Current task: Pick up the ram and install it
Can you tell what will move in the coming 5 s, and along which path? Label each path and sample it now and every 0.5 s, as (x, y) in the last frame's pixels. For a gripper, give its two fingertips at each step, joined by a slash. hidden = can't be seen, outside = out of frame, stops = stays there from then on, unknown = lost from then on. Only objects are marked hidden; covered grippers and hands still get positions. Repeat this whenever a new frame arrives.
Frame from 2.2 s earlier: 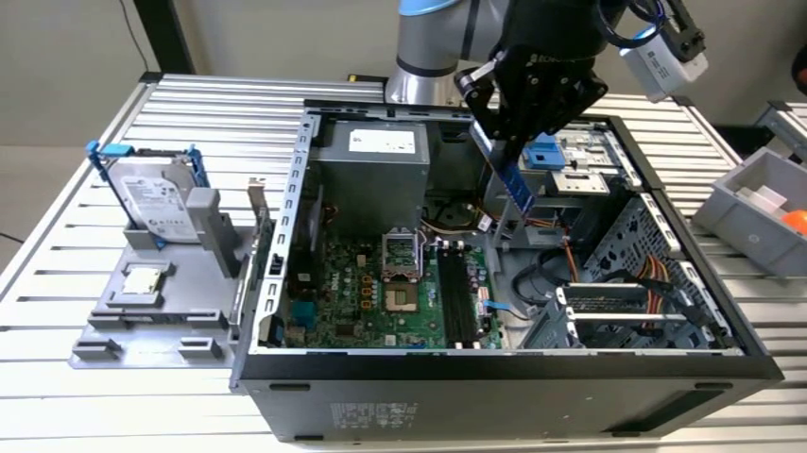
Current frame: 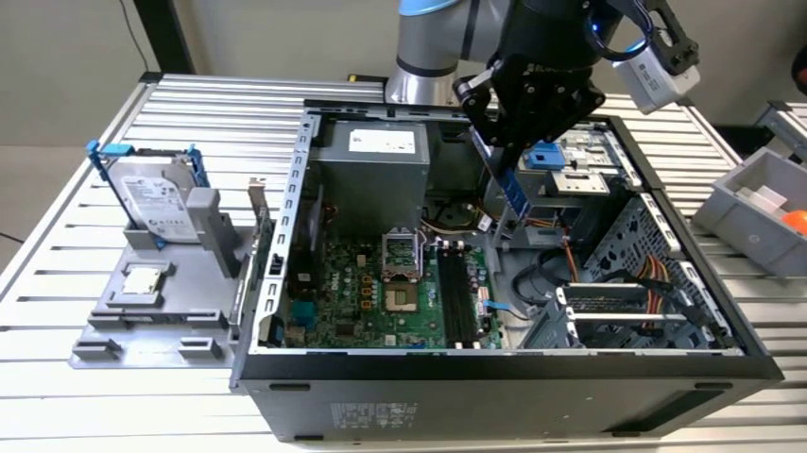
blue RAM stick: (499, 171) (499, 171) (499, 174) (499, 177) (498, 179) (497, 182) (496, 184) (495, 186) stops
gripper: (500, 172)/(500, 172) (500, 172)/(500, 172) (500, 174)/(500, 174) (499, 178)/(499, 178) (498, 181)/(498, 181) (497, 184)/(497, 184) (497, 186)/(497, 186) (496, 187)/(496, 187) stops

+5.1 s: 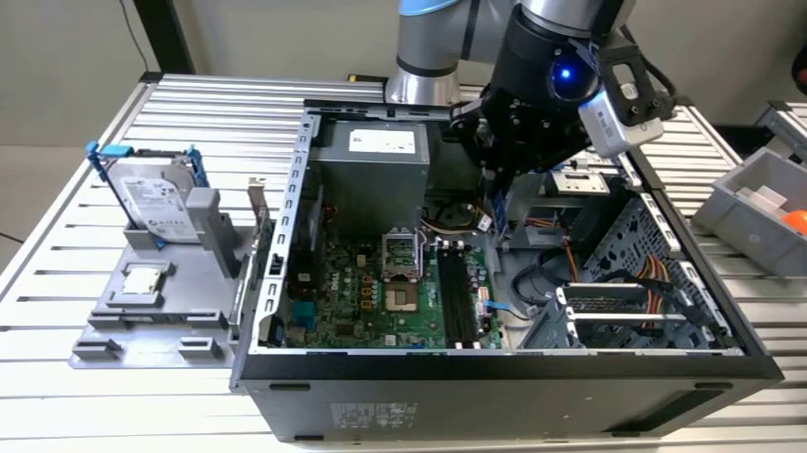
gripper: (495, 194)/(495, 194) (494, 195)/(494, 195) (494, 195)/(494, 195) (494, 196)/(494, 196) (494, 196)/(494, 196) (494, 196)/(494, 196) (493, 199)/(493, 199) (492, 203)/(492, 203) (490, 207)/(490, 207) stops

